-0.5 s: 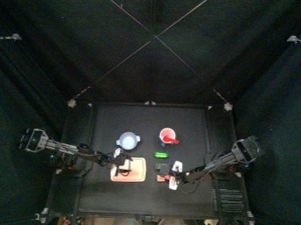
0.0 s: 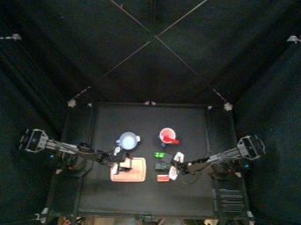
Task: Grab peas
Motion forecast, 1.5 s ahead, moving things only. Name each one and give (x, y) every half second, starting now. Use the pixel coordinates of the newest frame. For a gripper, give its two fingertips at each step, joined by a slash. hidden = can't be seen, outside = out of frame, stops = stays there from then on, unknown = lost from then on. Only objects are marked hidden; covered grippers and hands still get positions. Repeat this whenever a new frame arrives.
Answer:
robot's left gripper: (133, 159)/(131, 170) (130, 146)/(132, 157) (129, 143)/(130, 154) (127, 147)/(126, 158)
robot's right gripper: (164, 169)/(168, 159) (163, 164)/(167, 155) (163, 160)/(167, 151) (161, 159)/(166, 150)

